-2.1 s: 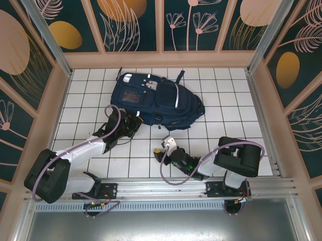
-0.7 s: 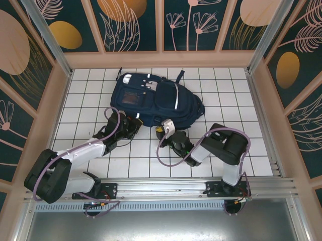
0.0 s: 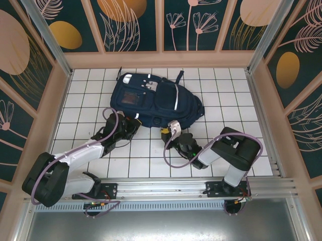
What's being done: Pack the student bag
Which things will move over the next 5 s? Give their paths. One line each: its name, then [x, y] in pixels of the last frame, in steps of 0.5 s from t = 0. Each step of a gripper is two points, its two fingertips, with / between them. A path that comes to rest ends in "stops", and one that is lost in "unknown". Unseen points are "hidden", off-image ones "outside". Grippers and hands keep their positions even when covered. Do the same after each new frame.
navy blue backpack: [155, 101] [154, 102] [154, 102] [154, 101] [154, 101] [154, 102] [154, 102] [153, 102] [157, 101] [166, 97] [169, 96]
robot's left gripper: [140, 123]/[140, 123] [135, 124]/[135, 124] [134, 124]/[135, 124] [137, 124]/[137, 124] [137, 124]/[137, 124] [137, 124]/[137, 124] [134, 124]/[134, 124] [133, 124]/[133, 124] [132, 125]/[132, 124] [134, 108]/[138, 103] [136, 123]/[141, 114]
robot's right gripper: [162, 130]/[162, 130] [166, 133]/[166, 133] [159, 137]/[164, 134] [153, 133]/[160, 130] [160, 129]/[161, 129] [163, 131]/[163, 131] [167, 133]/[167, 133] [174, 134]/[175, 134] [185, 129]/[185, 129] [166, 136]/[166, 136] [155, 135]/[155, 135]

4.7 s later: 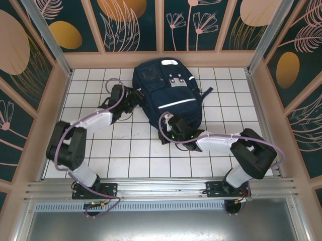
navy blue backpack: [170, 95] [169, 96] [167, 96] [166, 97] [164, 99] [162, 99] [162, 98] [164, 97] [167, 96] [170, 96] [171, 96]
robot's left gripper: [134, 104]/[140, 96] [142, 122]/[147, 113] [149, 117]/[149, 117] [144, 118]/[144, 118] [140, 118]/[140, 118] [136, 119]/[137, 118] [137, 116]/[138, 116] [133, 103]/[141, 96] [140, 123]/[147, 115] [144, 125]/[149, 118] [144, 122]/[145, 122]
robot's right gripper: [159, 133]/[160, 133] [154, 134]/[154, 134] [154, 134]/[154, 134] [156, 136]/[157, 136] [162, 138]/[162, 138] [174, 134]/[175, 134] [180, 131]/[180, 131] [159, 134]/[160, 134] [150, 136]/[150, 136] stops

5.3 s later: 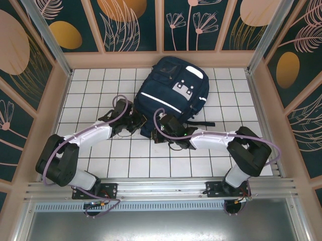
navy blue backpack: [170, 96] [169, 96] [168, 97] [166, 97] [165, 98] [164, 99] [170, 106] [171, 112] stops
robot's left gripper: [144, 121]/[144, 120] [144, 119]/[144, 119] [141, 118]/[141, 117] [138, 116]/[138, 116] [134, 116]/[134, 115] [134, 118]/[135, 118] [156, 135]/[158, 134] [164, 148]/[172, 148] [151, 112]/[167, 116] [88, 108]/[106, 103] [85, 115]/[103, 110]
robot's right gripper: [154, 134]/[154, 134] [159, 131]/[159, 131] [163, 131]/[163, 131] [173, 128]/[174, 128] [185, 126]/[186, 126] [185, 120]/[193, 122] [207, 108]/[216, 113] [207, 106]/[222, 114] [213, 90]/[231, 96] [215, 104]/[234, 104] [224, 117]/[241, 121]

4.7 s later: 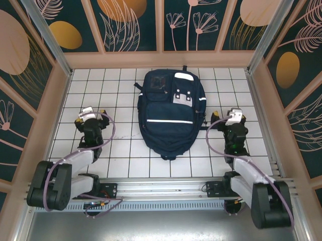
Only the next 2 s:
robot's left gripper: [82, 118]/[100, 112] [84, 118]/[102, 114] [85, 110]/[103, 107] stops

